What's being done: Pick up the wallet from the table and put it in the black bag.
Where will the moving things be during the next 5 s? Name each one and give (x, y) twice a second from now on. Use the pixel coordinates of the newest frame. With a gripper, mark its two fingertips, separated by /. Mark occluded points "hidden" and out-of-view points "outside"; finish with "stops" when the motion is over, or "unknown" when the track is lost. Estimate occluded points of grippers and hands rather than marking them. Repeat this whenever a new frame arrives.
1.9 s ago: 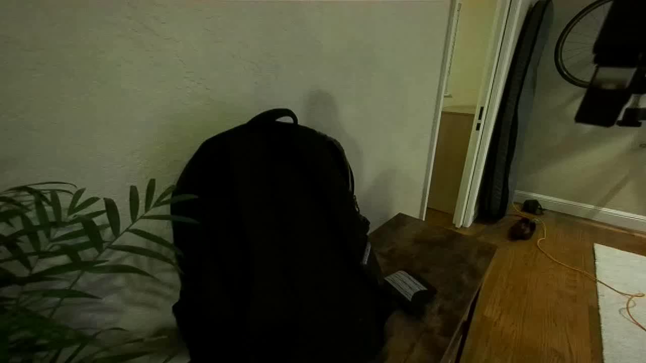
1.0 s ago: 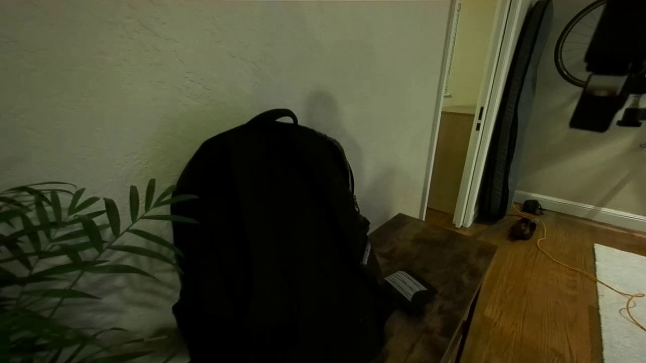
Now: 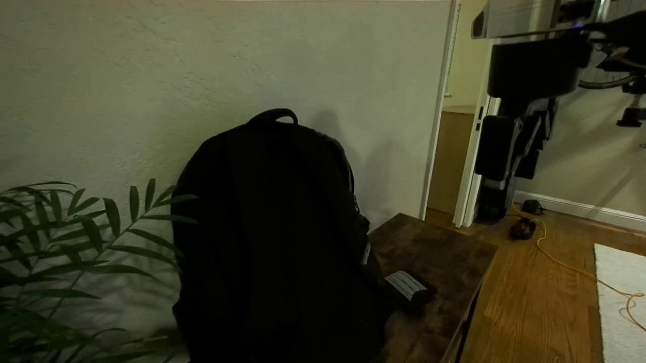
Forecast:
gripper: (520, 175)/(493, 201) (518, 176)/(491, 201) (500, 192)/(470, 214) (482, 211)/(453, 229) (483, 215)/(455, 233) (486, 223)/(458, 242) (472, 238)/(448, 255) (462, 245)/(441, 263) (460, 247)/(440, 265) (451, 256)/(432, 274) (443, 263)/(423, 279)

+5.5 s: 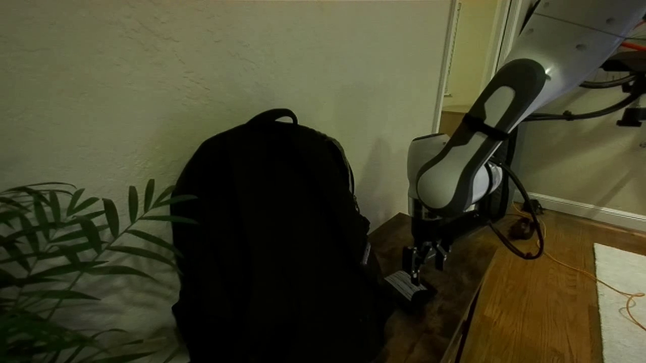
black wallet with grey stripes: (410, 289) (410, 289) (410, 289) (410, 289) (410, 289) (410, 289) (408, 288) (405, 283) (405, 274) (413, 250) (424, 270)
gripper: (438, 269)/(417, 283) (431, 272)/(408, 284) (435, 267)/(411, 274) (434, 272)/(411, 278) (431, 273)/(408, 279) (426, 282)/(404, 288) (416, 284)/(404, 287) (408, 278)/(407, 279) (409, 267)/(409, 267) (416, 238)/(416, 239) (426, 264)/(425, 265)

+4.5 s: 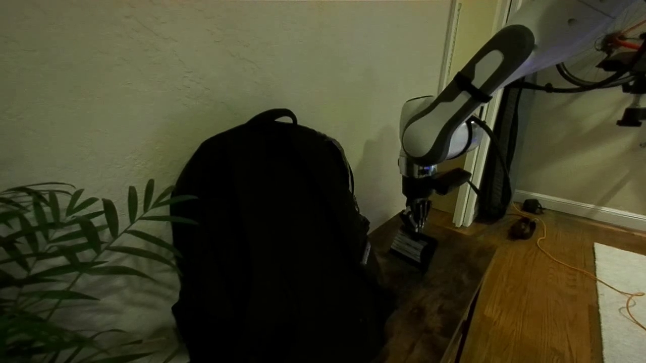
black wallet with grey stripes: (414, 248) (424, 272) stops
gripper: (417, 238)/(416, 238) (425, 265)/(425, 266) (424, 263)/(420, 272) (435, 235)/(425, 255) (440, 222)/(426, 243) (450, 227)/(434, 243) (445, 233)/(431, 247) (442, 243)/(431, 259) (436, 245)/(426, 262) (433, 249)/(424, 266) (430, 252)/(422, 270)

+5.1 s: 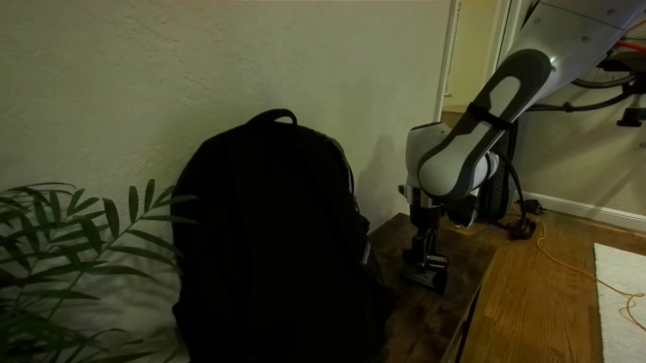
black wallet with grey stripes: (425, 271) (425, 269) (426, 267) (425, 260) (423, 241) (420, 221) (417, 201) (412, 179) (409, 157) (399, 146) (390, 144)
gripper: (430, 253)/(422, 271) (432, 258)/(426, 273) (431, 264)/(428, 270) (432, 265)/(430, 269) (432, 254)/(430, 258) (430, 226)/(427, 229) (422, 200)/(419, 204) (419, 178)/(416, 183) (416, 156)/(412, 160) (406, 145)/(403, 148) (397, 144)/(395, 147)

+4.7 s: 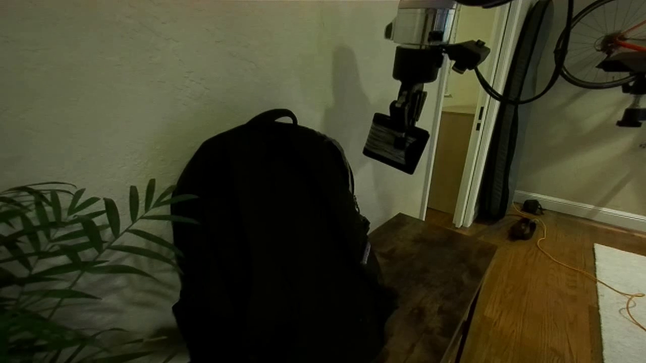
black wallet with grey stripes: (396, 143) (388, 144) (379, 145) (366, 152) (355, 155) (338, 155) (325, 160) (322, 170) hidden hidden hidden
black backpack: (279, 252) (279, 252) (279, 252) (278, 252) (276, 252) (275, 252) (274, 252) (273, 253) (269, 254) (265, 254) (261, 253)
gripper: (402, 143)/(399, 146) (395, 144)/(392, 147) (385, 146)/(383, 149) (371, 153)/(369, 156) (358, 157)/(356, 161) (341, 156)/(340, 160) (326, 159)/(325, 163) (326, 173)/(324, 177) (322, 178)/(321, 181) (311, 180)/(310, 183) (306, 174)/(306, 182)

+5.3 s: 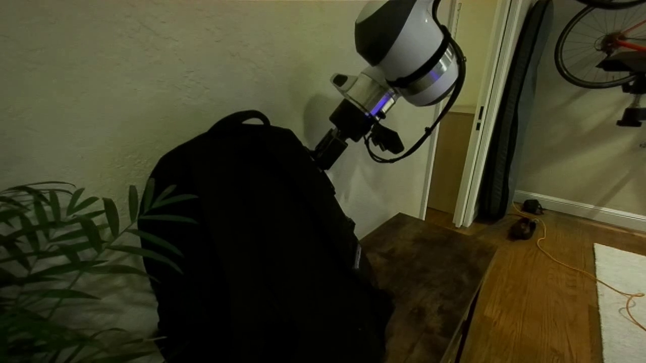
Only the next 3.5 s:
gripper: (308, 170)/(308, 181) (306, 164)/(304, 173) (307, 160)/(306, 169) (328, 149)/(325, 162) (365, 152)/(359, 167) (407, 160)/(399, 177) (433, 177)/(423, 197) (442, 183)/(431, 202)

